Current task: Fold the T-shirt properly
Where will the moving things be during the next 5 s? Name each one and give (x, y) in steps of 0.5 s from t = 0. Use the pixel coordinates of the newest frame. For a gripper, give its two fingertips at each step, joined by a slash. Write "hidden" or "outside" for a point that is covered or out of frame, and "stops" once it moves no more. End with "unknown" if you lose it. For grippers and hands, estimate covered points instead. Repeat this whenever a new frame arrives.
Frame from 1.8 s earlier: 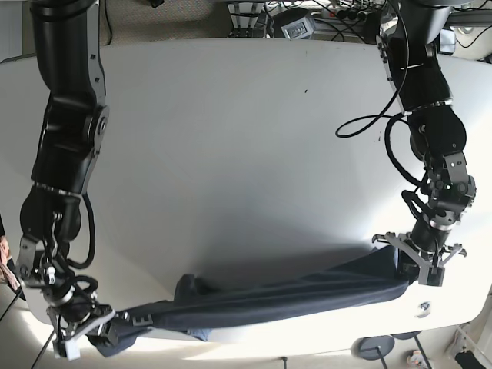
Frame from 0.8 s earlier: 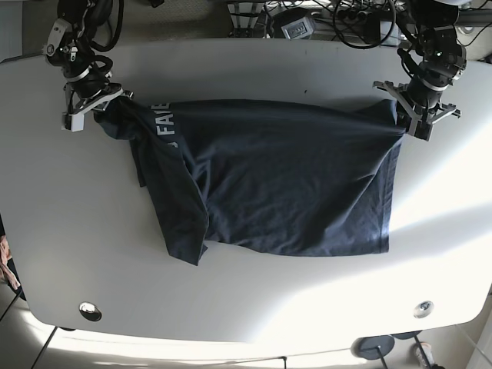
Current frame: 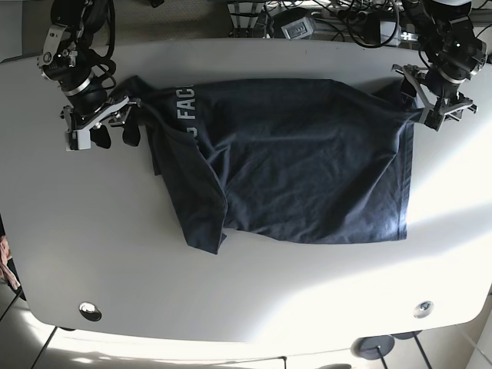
navy T-shirt with lettering: (280, 159) (280, 159) (280, 159) (280, 159) (280, 159) (279, 159) (275, 161) (266, 165) (258, 185) (261, 260) (261, 294)
robot's left gripper: (430, 123)/(407, 112) (468, 142)/(444, 137) (469, 155)/(445, 151) (464, 169)/(439, 164) (463, 171)/(439, 167) (444, 220)/(412, 234) (408, 223)/(377, 234) (376, 222)/(375, 222) (407, 262)/(406, 262) outside (450, 299)/(449, 299)
robot's right gripper: (133, 146)/(108, 147) (214, 177)/(188, 190) (229, 183)/(206, 198) (202, 200)/(177, 211) (202, 199)/(200, 199) (201, 211)/(200, 212) (163, 222)/(162, 222) (159, 226)/(158, 226) (107, 270)/(105, 270) outside (79, 296)/(78, 296)

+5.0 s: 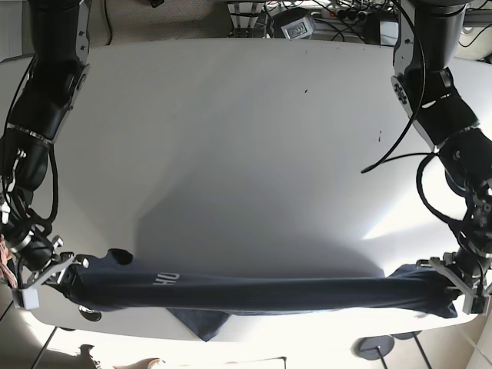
navy T-shirt with lettering: (261, 294) (261, 189) (265, 184) (266, 180) (266, 178) (266, 178) (264, 167) (259, 148) (258, 139) stops
robot's left gripper: (450, 299)/(449, 299) (430, 143)/(429, 143) (437, 147)/(436, 147) (445, 158)/(414, 153) (464, 146)/(437, 145) (454, 137)/(431, 138) (427, 112)/(426, 112) (423, 73)/(422, 73) (434, 86)/(415, 81) (437, 174)/(416, 171) (437, 205)/(417, 205)
robot's right gripper: (79, 296)/(78, 296) (107, 150)/(105, 150) (115, 121)/(113, 121) (128, 111)/(101, 111) (134, 103)/(106, 109) (125, 107)/(117, 107) (120, 107)/(117, 107) (103, 76)/(100, 77) (117, 87)/(93, 91) (122, 174)/(97, 178) (168, 226)/(147, 229)

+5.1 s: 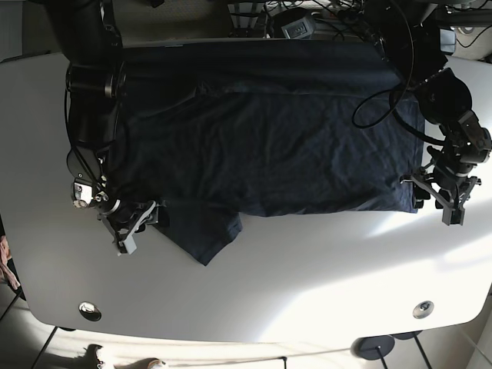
navy T-shirt with lettering: (258, 137) (258, 137) (258, 137) (258, 137) (256, 134) (254, 120) (256, 103) (258, 99) (259, 99) (264, 93) (270, 87)
robot's left gripper: (437, 205)/(417, 204) (436, 200)/(416, 200) (438, 207)/(413, 214) (424, 203)/(400, 210) (407, 224)/(406, 224) (416, 192)/(415, 192) (422, 148)/(421, 148) (424, 131)/(423, 131) (424, 132)/(423, 131) (426, 140)/(425, 140) (444, 119)/(443, 119)
robot's right gripper: (165, 225)/(144, 228) (143, 208)/(122, 210) (153, 208)/(151, 208) (154, 208)/(152, 208) (139, 212)/(137, 212) (107, 191)/(105, 192) (100, 117)/(98, 117) (123, 118)/(94, 123) (145, 109)/(130, 112) (125, 111)/(124, 111) (118, 89)/(117, 89)

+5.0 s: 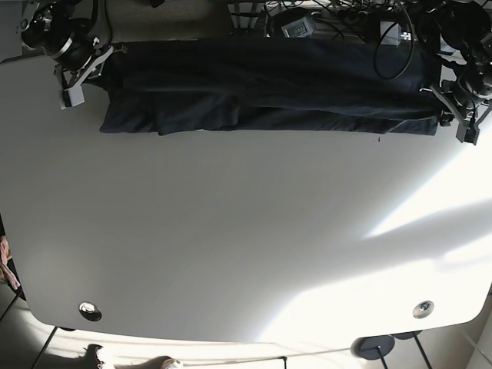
navy T-shirt with lettering: (270, 87) (270, 88) (271, 95) (263, 148) (257, 147) (257, 147) (248, 146) (216, 147) (204, 146) stops
robot's left gripper: (444, 119)/(443, 119) (454, 118)/(435, 113) (425, 103)/(418, 101) (413, 147)/(406, 146) (447, 157)/(422, 159) (422, 142)/(400, 146) (397, 151)/(394, 150) (284, 165)/(281, 163) (244, 153)/(242, 151) (212, 167)/(192, 150) (308, 183)/(305, 182)
robot's right gripper: (118, 89)/(117, 89) (172, 89)/(139, 102) (166, 94)/(163, 95) (151, 150)/(148, 151) (145, 152)/(142, 153) (145, 152)/(142, 153) (145, 150)/(142, 151) (146, 148)/(143, 149) (145, 147)/(142, 148) (146, 147)/(143, 148) (147, 166)/(142, 168)

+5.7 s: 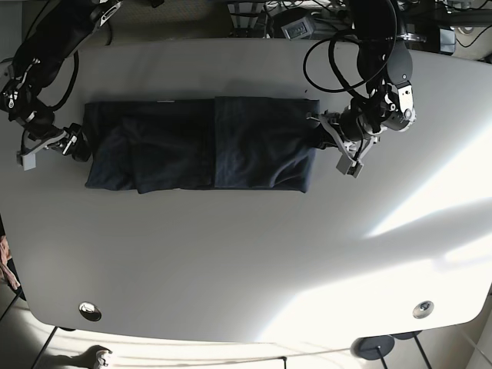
navy T-shirt with lettering: (201, 145) (202, 145) (209, 144) (231, 144) (243, 145) (243, 144) (239, 143) (239, 142) (239, 138) (238, 138) (234, 139)
robot's left gripper: (317, 147)/(316, 147) (322, 147)/(321, 146) (316, 146)/(316, 146) (298, 144)/(297, 144) (294, 144)/(294, 144) (294, 149)/(293, 149) (307, 161)/(306, 161) (330, 173)/(330, 173) (335, 165)/(334, 165) (253, 121)/(252, 120) (268, 112)/(267, 111)
robot's right gripper: (85, 159)/(65, 148) (118, 160)/(100, 152) (119, 155)/(118, 154) (204, 161)/(202, 162) (269, 157)/(267, 158) (280, 160)/(246, 178) (226, 140)/(190, 156) (276, 128)/(272, 131) (246, 153)/(213, 175) (193, 201)/(188, 202) (182, 192)/(177, 193)

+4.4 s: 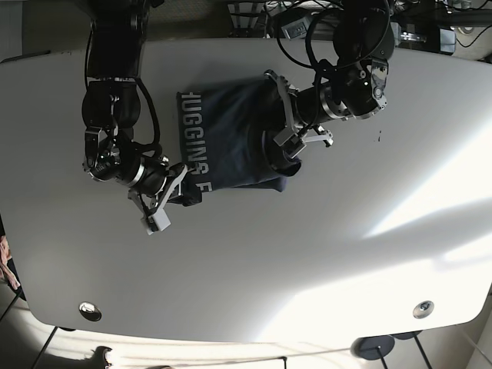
navy T-shirt with lettering: (239, 138) (234, 138) (234, 142) (238, 149) (243, 165) (247, 178) (247, 182) (275, 181) (346, 174) (419, 163) (484, 140)
robot's left gripper: (263, 127)/(262, 126) (264, 111)/(264, 110) (270, 113)/(269, 113) (277, 141)/(277, 141) (290, 211)/(290, 211) (325, 219)/(325, 219) (259, 209)/(248, 206) (254, 199)/(226, 195) (288, 195)/(262, 188) (440, 157)/(419, 152) outside/(475, 152)
robot's right gripper: (196, 200)/(194, 200) (191, 192)/(187, 193) (186, 195)/(182, 197) (171, 179)/(167, 181) (188, 149)/(184, 151) (232, 163)/(228, 166) (172, 194)/(168, 195) (129, 192)/(124, 193) (129, 193)/(124, 194) stops

